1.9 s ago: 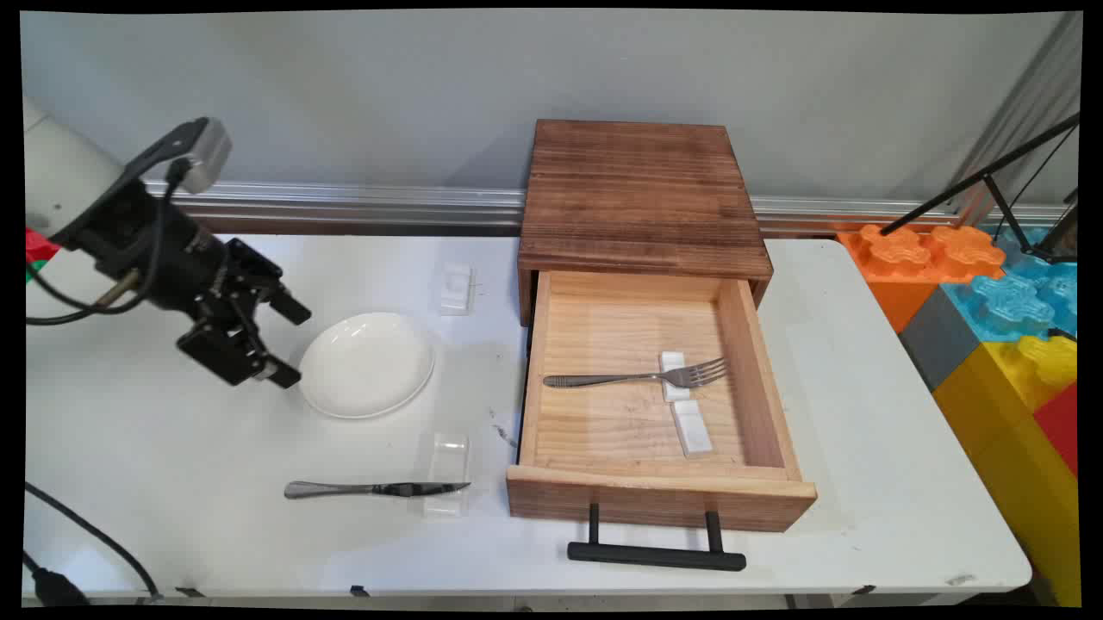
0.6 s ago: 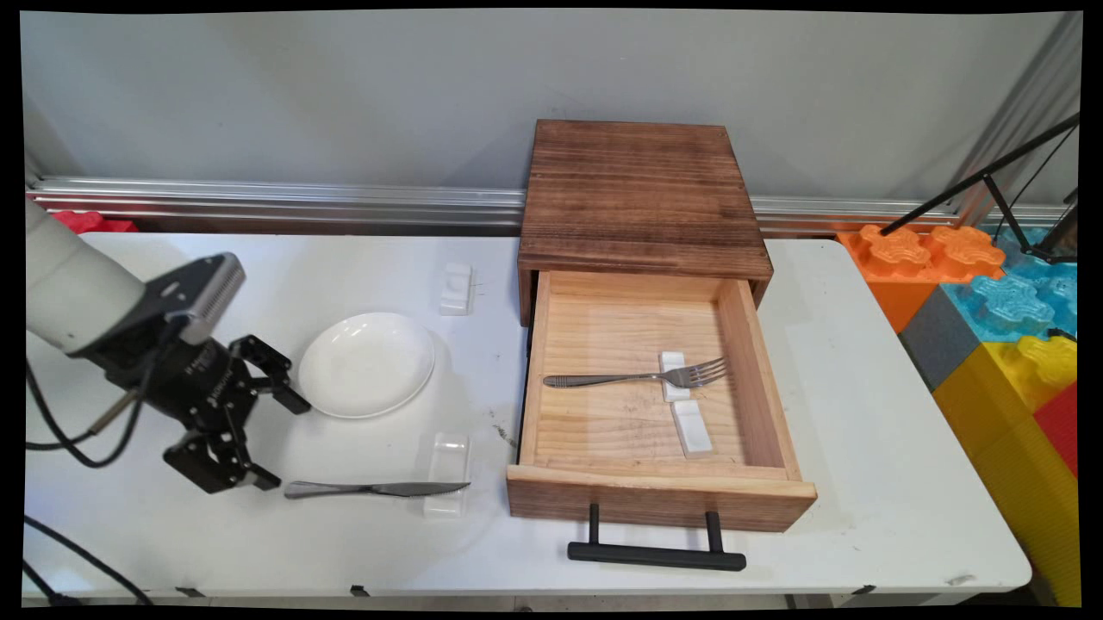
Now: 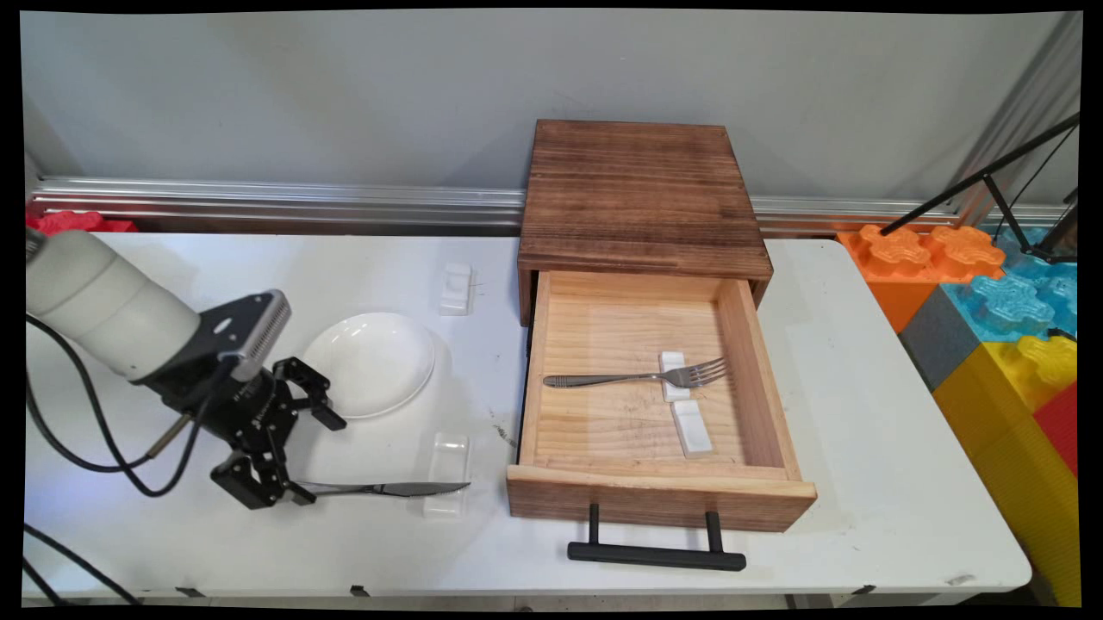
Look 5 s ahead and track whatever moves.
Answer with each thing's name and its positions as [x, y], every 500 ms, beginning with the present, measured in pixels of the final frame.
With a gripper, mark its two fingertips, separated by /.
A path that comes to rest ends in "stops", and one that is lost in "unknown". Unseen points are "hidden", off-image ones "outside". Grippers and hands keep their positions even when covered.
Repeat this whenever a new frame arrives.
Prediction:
silver table knife: [377, 489] [377, 489] [377, 489] [377, 489] [377, 489] [376, 486] [374, 482] [374, 471] [374, 460] [387, 418] [410, 377]
black robot gripper: [312, 501]/[341, 427] [330, 510]/[361, 436] [343, 515]/[370, 441] [353, 517]/[379, 445] [361, 515]/[384, 448] [366, 501]/[379, 464] [371, 488]/[376, 476] [371, 477]/[377, 465] [372, 467]/[377, 455] [387, 426]/[394, 414] [409, 387]/[414, 374]

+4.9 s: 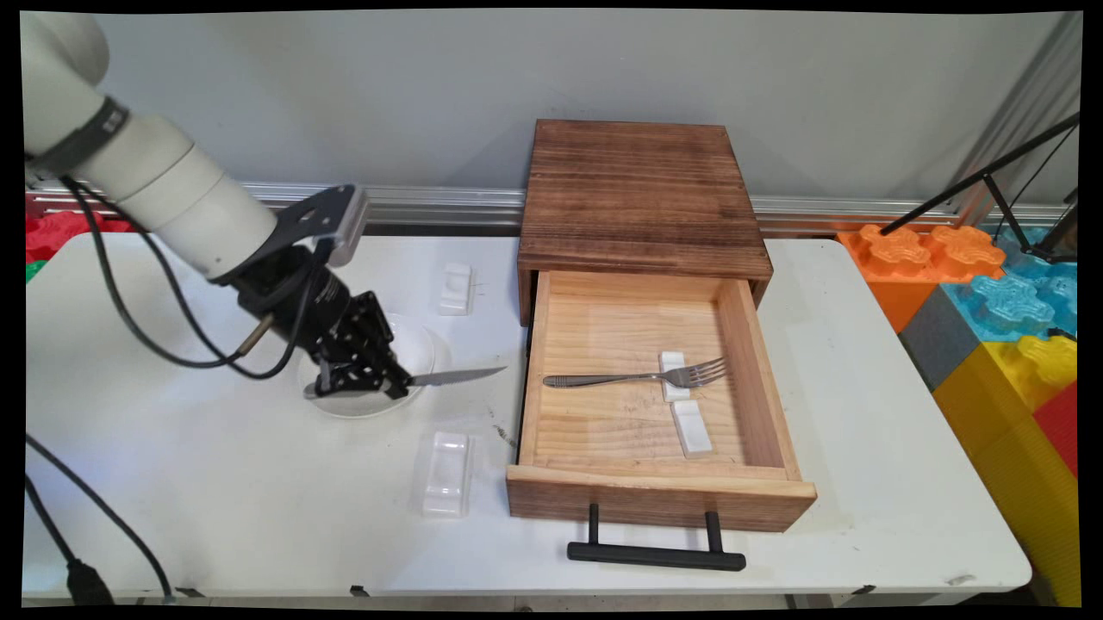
silver table knife: [405, 381] [441, 355] [477, 339] [522, 335] [568, 331] [606, 338] [636, 350] [653, 368] [654, 391] [651, 407] [651, 414]
black robot gripper: [405, 391]/[410, 377] [439, 363]/[442, 350] [477, 351]/[479, 336] [522, 346]/[522, 330] [568, 341]/[566, 327] [606, 348]/[604, 334] [637, 361]/[635, 346] [654, 380]/[651, 364] [654, 402]/[651, 387] [651, 417]/[650, 404] [651, 424]/[650, 411]

